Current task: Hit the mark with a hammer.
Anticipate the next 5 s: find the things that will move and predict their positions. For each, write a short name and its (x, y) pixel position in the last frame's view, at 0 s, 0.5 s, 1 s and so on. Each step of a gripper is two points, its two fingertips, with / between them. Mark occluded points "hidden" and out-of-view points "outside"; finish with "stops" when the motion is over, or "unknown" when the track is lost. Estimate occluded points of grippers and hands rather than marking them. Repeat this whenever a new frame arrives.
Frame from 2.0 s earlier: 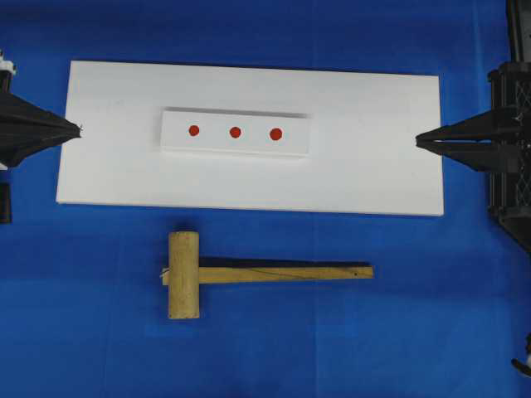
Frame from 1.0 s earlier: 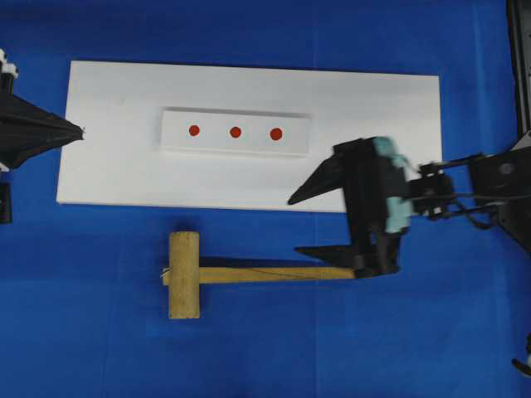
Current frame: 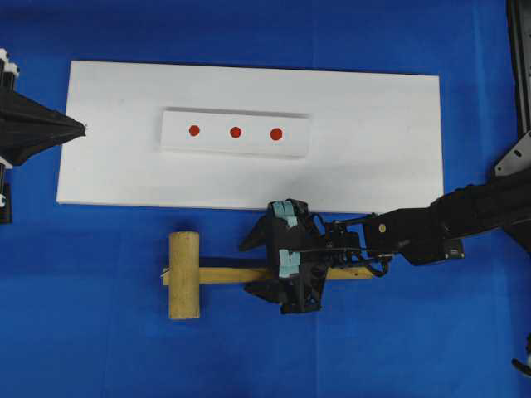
wooden mallet: (265, 274) (265, 270) (271, 267) (269, 221) (263, 162) (256, 137) (243, 123) (236, 114) stops
robot's left gripper: (82, 123)/(82, 128) (81, 123)/(81, 128) (81, 124)/(81, 128) (82, 125)/(82, 130) (82, 125)/(82, 130) (82, 126)/(82, 130) (82, 125)/(82, 130) (82, 125)/(82, 129) (84, 110)/(81, 140) (94, 100)/(87, 164) (142, 95)/(139, 158)
robot's right gripper: (243, 292)/(244, 249) (245, 277)/(245, 269) (241, 277)/(240, 267) (237, 242)/(237, 232) (233, 154)/(234, 145) (224, 141)/(225, 131) (213, 130)/(211, 120) (209, 125)/(207, 116) stops

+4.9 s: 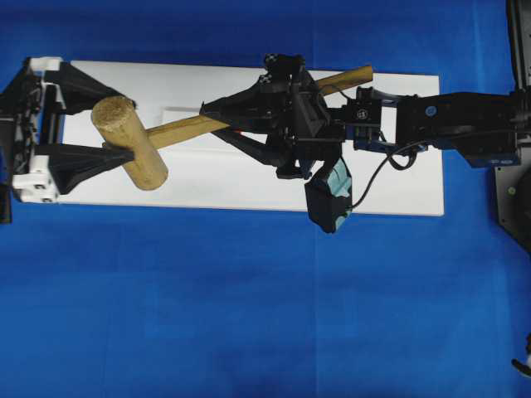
wooden mallet: (236, 114) (236, 112) (236, 110) (233, 112) (231, 114) (233, 138) (234, 142) (235, 139) (237, 134) (248, 137) (264, 141)
robot's left gripper: (137, 96)/(133, 159) (169, 96)/(169, 158) (168, 110)/(168, 140) (167, 111)/(167, 141) (166, 112)/(167, 142) (166, 135)/(164, 170) (166, 136)/(165, 171) (168, 134)/(166, 169) (168, 117)/(164, 185) (135, 99)/(134, 168) (64, 98)/(61, 168)
robot's right gripper: (209, 126)/(207, 117) (208, 126)/(206, 117) (208, 123)/(206, 114) (211, 137)/(202, 96) (218, 159)/(204, 93) (226, 166)/(222, 94) (229, 161)/(227, 100) (230, 139)/(230, 134) (231, 137)/(231, 131) (237, 142)/(237, 137) (261, 147)/(261, 141)

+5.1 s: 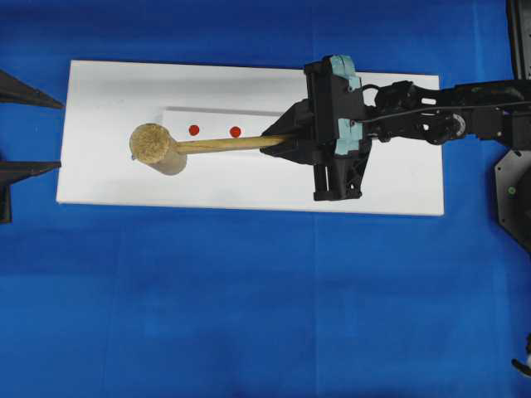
wooden mallet: (267, 142) (267, 97) (280, 102) (292, 107) (304, 113) (314, 123) (328, 128) (363, 114) (363, 135) (358, 129) (334, 117)
robot's right gripper: (262, 147)/(262, 142) (267, 106)/(268, 101) (269, 115)/(270, 110) (277, 127)/(279, 123) (310, 114)/(312, 109) (318, 127)/(319, 122) (324, 132)/(325, 128) (368, 119)/(370, 114) (364, 144)/(365, 140) (355, 135)/(356, 131) (346, 120)/(347, 115)

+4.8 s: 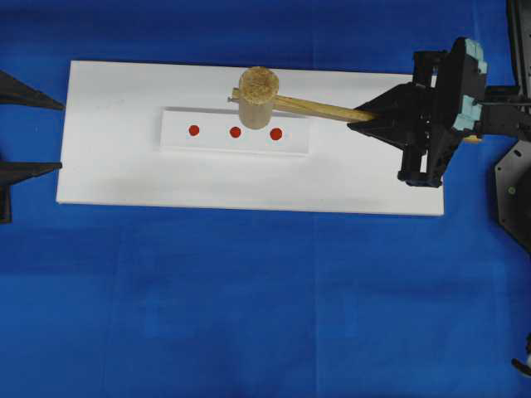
wooden mallet: (354, 115) (306, 119) (269, 123) (249, 126) (249, 126) (249, 127) (249, 128) (249, 127) (249, 127) (246, 121) (245, 132)
robot's left gripper: (64, 100)/(61, 170) (64, 100)/(61, 170) (64, 100)/(61, 170) (87, 87)/(91, 155) (146, 87)/(150, 153) (181, 96)/(185, 145) (182, 104)/(184, 138) (182, 105)/(184, 138) (182, 107)/(186, 137) (184, 115)/(191, 122) (181, 131)/(187, 131)
robot's right gripper: (352, 123)/(353, 118) (320, 120)/(321, 115) (253, 128)/(254, 123) (248, 131)/(248, 126) (248, 131)/(248, 126) (248, 132)/(249, 127) (248, 134)/(249, 128) (243, 158)/(252, 98) (242, 157)/(249, 92) stops

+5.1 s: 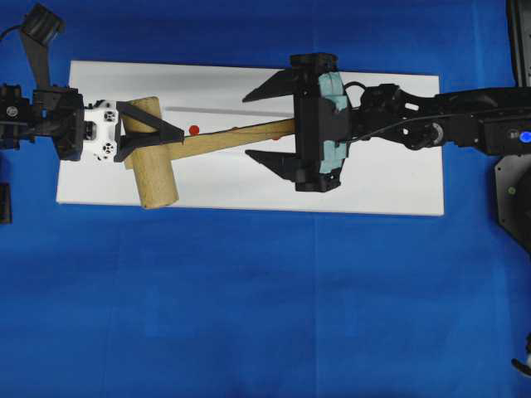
wooden mallet: (245, 136) (246, 143) (245, 143) (255, 143) (281, 142) (288, 146) (293, 158) (292, 188) (284, 237) (270, 272) (262, 283)
robot's left gripper: (181, 132)/(187, 132) (181, 138)/(188, 141) (175, 138)/(186, 142) (159, 135)/(175, 141) (108, 142)/(124, 149) (98, 136)/(109, 154) (103, 115)/(105, 169) (104, 112)/(105, 170) (103, 106)/(106, 163) stops
robot's right gripper: (245, 154)/(248, 97) (249, 143)/(249, 133) (249, 146)/(249, 136) (253, 146)/(253, 137) (288, 146)/(288, 137) (290, 148)/(291, 139) (290, 168)/(291, 159) (289, 178)/(290, 169) (280, 249)/(281, 240) (266, 274)/(267, 265) (256, 286)/(257, 278)

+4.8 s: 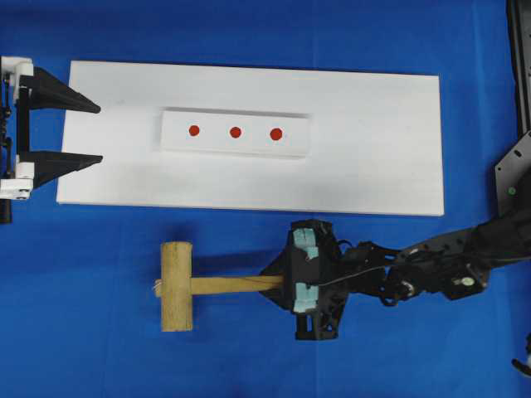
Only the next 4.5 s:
robot's left gripper: (103, 105)/(106, 162) (103, 105)/(106, 161) (102, 101)/(106, 158) (102, 101)/(106, 157) (91, 94)/(94, 152) (69, 88)/(72, 152) (52, 99)/(54, 160) (53, 107)/(54, 167) stops
robot's right gripper: (259, 287)/(260, 279) (256, 293)/(258, 273) (256, 307)/(262, 257) (262, 279)/(267, 223) (301, 176)/(307, 119) (396, 162)/(400, 104) (430, 170)/(435, 118) stops

